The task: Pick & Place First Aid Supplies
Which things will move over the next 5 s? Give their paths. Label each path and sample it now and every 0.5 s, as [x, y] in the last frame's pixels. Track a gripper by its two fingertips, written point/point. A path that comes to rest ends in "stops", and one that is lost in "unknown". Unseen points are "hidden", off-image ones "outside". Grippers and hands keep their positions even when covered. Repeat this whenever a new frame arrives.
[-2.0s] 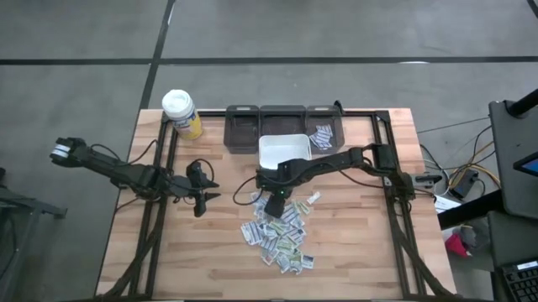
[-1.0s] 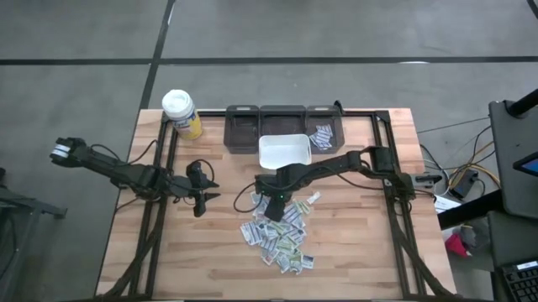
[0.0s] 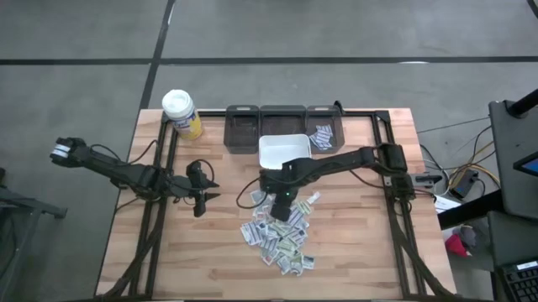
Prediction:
blue and white packet: [288, 208] [303, 208] [318, 209] [331, 211] [334, 215] [338, 214] [339, 214] hidden hidden hidden hidden
robot's right gripper: [280, 205]/[280, 204] [282, 208]/[282, 207] [316, 207]/[316, 206] [330, 208]/[331, 205] [332, 210]/[336, 202] [332, 208]/[336, 200] [337, 207]/[341, 200] [342, 214]/[347, 209] [341, 214]/[346, 209] [344, 214]/[349, 209] [349, 211]/[350, 210]

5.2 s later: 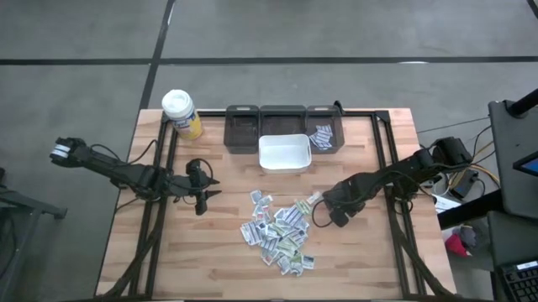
blue and white packet: hidden [336, 194] [329, 141] [326, 116] [323, 118] [321, 122] [318, 129] stops
robot's right gripper: [351, 213]/[351, 213] [332, 210]/[332, 210] [332, 146]/[332, 146] [336, 117]/[336, 117] [332, 126]/[332, 126] [331, 128]/[332, 128] [333, 137]/[336, 134] [347, 158]/[349, 156] [335, 187]/[337, 184] [306, 208]/[305, 204] [299, 211]/[299, 206]

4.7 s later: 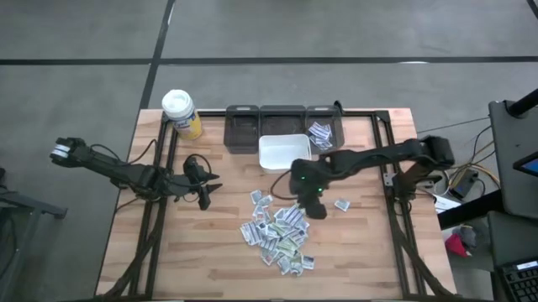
robot's left gripper: [219, 176]/[222, 184] [219, 176]/[222, 184] [219, 176]/[222, 184] [216, 172]/[218, 180] [212, 174]/[213, 183] [208, 177]/[207, 186] stops
robot's right gripper: [299, 209]/[298, 205] [295, 217]/[295, 212] [288, 224]/[289, 220] [287, 227]/[289, 223] [285, 225]/[287, 221] [285, 224]/[287, 220] [287, 223]/[289, 219] [290, 222]/[292, 219] [294, 218]/[296, 216] [297, 218]/[298, 215] [296, 223]/[298, 218]

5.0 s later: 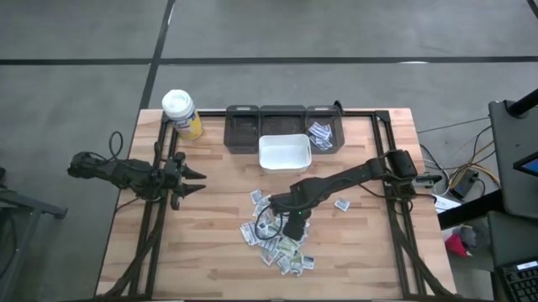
robot's right gripper: [296, 223]/[298, 218] [294, 223]/[297, 217] [295, 222]/[298, 216] [296, 222]/[298, 216] [300, 219]/[301, 217] [301, 220]/[301, 220] [298, 206]/[298, 206] [319, 148]/[319, 148] [321, 125]/[321, 125] [325, 135]/[325, 135] [323, 134]/[323, 134]

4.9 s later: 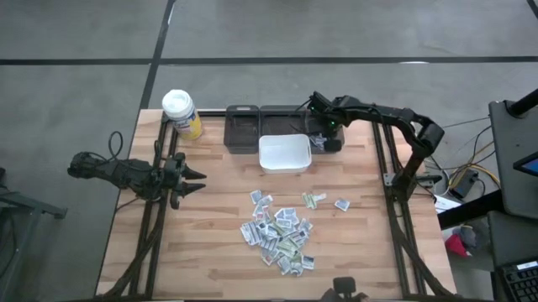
robot's right gripper: [323, 134]/[323, 134] [323, 134]/[323, 131] [328, 131]/[328, 126] [303, 185]/[304, 182] [298, 227]/[299, 224] [300, 229]/[301, 225] [300, 230]/[302, 224] [296, 233]/[298, 226] [297, 233]/[298, 226] [297, 234]/[298, 227] [294, 235]/[295, 230]

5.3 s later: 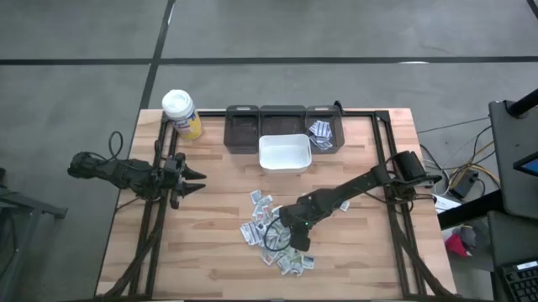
robot's right gripper: [294, 233]/[295, 231] [301, 229]/[301, 229] [306, 212]/[306, 212] [311, 203]/[311, 203] [308, 184]/[308, 184] [322, 127]/[322, 127] [329, 107]/[329, 107] [327, 117]/[327, 117] [328, 119]/[328, 119] [327, 126]/[328, 125] [319, 130]/[322, 127]

